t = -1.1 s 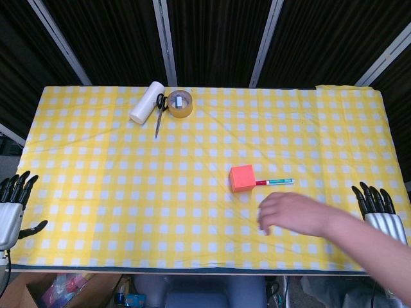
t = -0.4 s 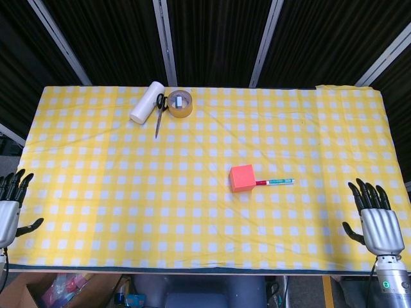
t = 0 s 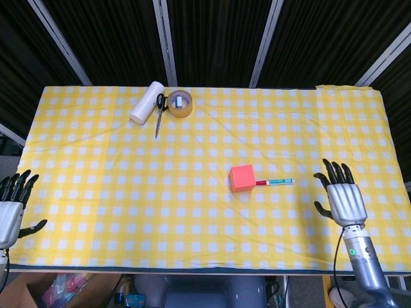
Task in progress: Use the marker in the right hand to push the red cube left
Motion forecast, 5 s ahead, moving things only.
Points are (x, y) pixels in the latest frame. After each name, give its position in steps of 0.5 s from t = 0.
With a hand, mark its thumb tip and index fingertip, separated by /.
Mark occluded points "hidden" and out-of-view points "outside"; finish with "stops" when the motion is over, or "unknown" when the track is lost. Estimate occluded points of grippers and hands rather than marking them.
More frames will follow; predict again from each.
red cube: (242, 178) (242, 178) (242, 178) (242, 178) (240, 178) (238, 178) (238, 178) (236, 178) (230, 179) (222, 182) (220, 183)
teal marker with red cap: (275, 182) (275, 182) (275, 182) (274, 182) (273, 179) (273, 173) (282, 169) (277, 173) (262, 175) (256, 179) (256, 181)
right robot hand: (315, 202)/(314, 175) (289, 193)/(288, 172) (284, 185)/(284, 166) (279, 183)/(279, 169) (275, 181)/(275, 175) (279, 176)/(279, 170) (289, 172)/(290, 166) (283, 176)/(284, 170) (266, 177)/(268, 172) (262, 181)/(264, 175) (263, 184)/(264, 177)

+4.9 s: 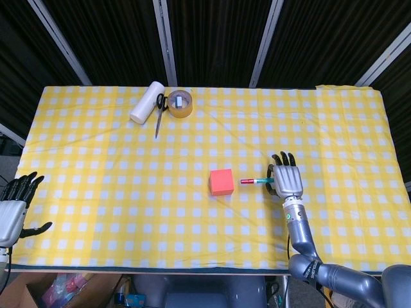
red cube: (222, 182) (215, 184) (206, 185) (206, 185) (206, 185) (192, 186) (184, 186) (174, 184) (168, 184) stops
teal marker with red cap: (260, 181) (245, 181) (240, 185) (250, 186) (238, 187) (222, 190) (214, 189) (203, 189) (198, 188) (228, 178) (284, 180)
right robot hand: (267, 184)/(268, 177) (250, 184)/(252, 178) (247, 188)/(248, 181) (256, 190)/(258, 183) (245, 190)/(247, 184) (229, 193)/(230, 186) (221, 191)/(221, 185) (209, 191)/(209, 184) (205, 190)/(205, 183) (235, 181)/(235, 174) (291, 184)/(293, 177)

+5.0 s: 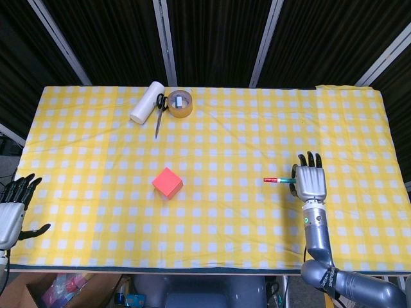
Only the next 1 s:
right robot hand: (291, 184)/(293, 177) (296, 186)/(296, 178) (303, 190)/(301, 171)

